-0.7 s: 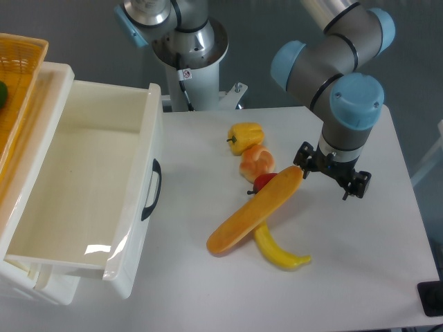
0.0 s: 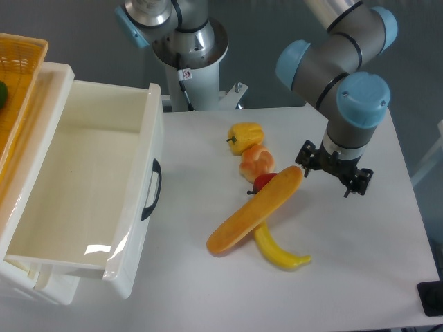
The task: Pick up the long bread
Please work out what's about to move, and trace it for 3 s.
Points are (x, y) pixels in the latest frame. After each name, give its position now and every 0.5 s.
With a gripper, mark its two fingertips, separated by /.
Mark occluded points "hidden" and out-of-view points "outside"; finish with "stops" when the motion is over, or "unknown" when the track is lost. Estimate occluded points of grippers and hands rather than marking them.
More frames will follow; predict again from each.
long bread: (255, 210) (255, 210) (255, 210) (255, 210) (255, 210) (259, 209) (270, 206)
gripper: (347, 193)/(310, 175) (337, 190)/(299, 177) (299, 203)/(262, 190) (285, 211)/(254, 191) (283, 213)/(256, 191) (273, 202)/(271, 200) (280, 197)/(280, 197)

